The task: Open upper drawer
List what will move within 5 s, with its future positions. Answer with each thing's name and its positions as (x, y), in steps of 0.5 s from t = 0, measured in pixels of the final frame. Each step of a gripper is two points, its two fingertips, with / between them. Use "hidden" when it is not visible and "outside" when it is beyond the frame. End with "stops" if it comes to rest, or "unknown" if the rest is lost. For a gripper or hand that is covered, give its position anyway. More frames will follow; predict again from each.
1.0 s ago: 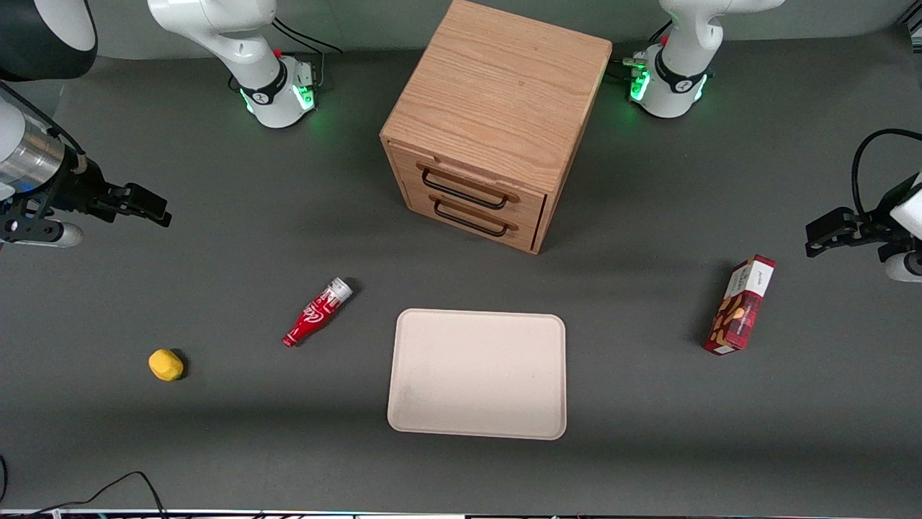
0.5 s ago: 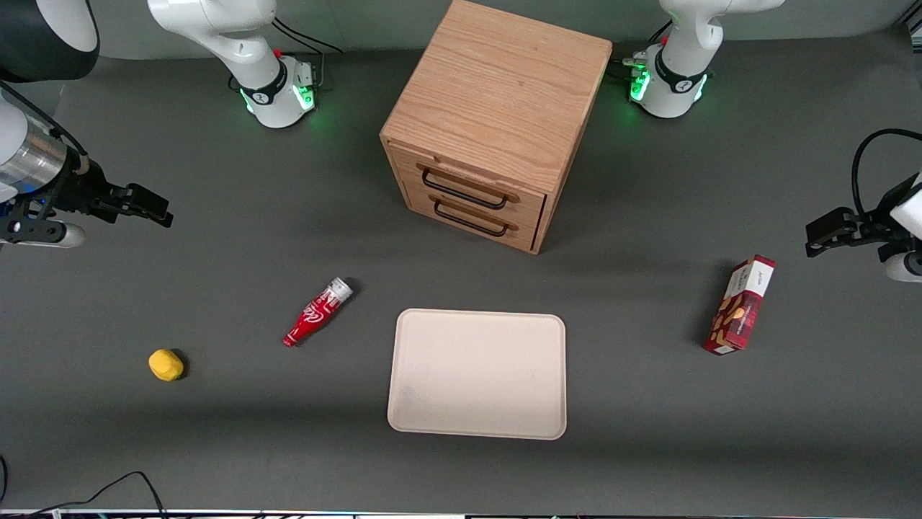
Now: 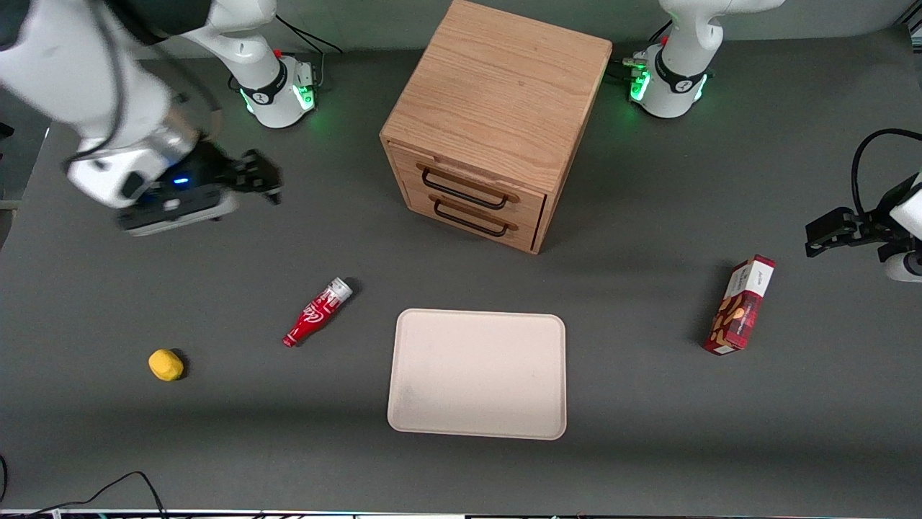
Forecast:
wooden upper drawer with black handle: (496, 120) (496, 120) (496, 120) (496, 120) (496, 120) (495, 122) (494, 124) (481, 152) (464, 191) (454, 215) (445, 235)
gripper: (223, 215)/(278, 199) (365, 194)/(410, 162) (412, 222)/(439, 180) (427, 229)/(446, 185) (446, 237)/(463, 194) (451, 240)/(465, 197) (453, 248)/(466, 205) (439, 275)/(454, 232) (416, 315)/(434, 271) (395, 345)/(414, 300) (389, 356)/(408, 311)

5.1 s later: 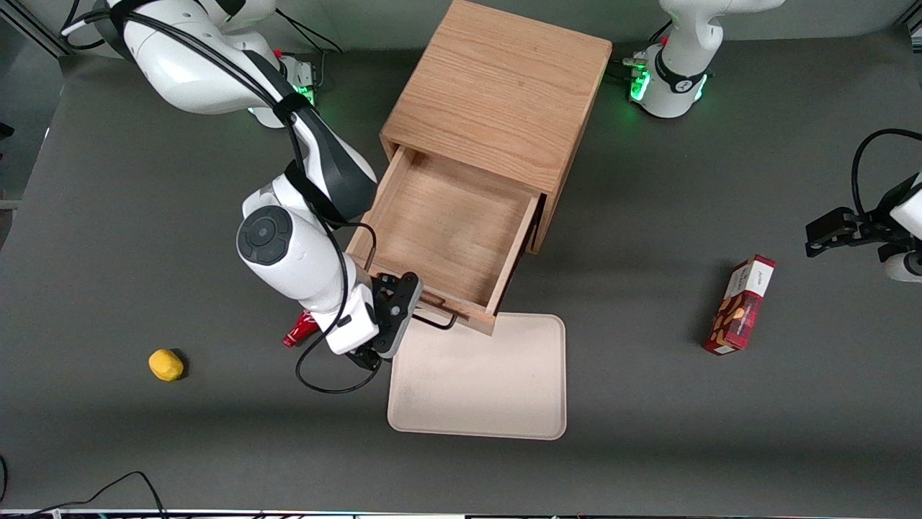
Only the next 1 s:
gripper: (388, 359)/(407, 313) (391, 362)/(412, 315) (343, 356)/(378, 307)

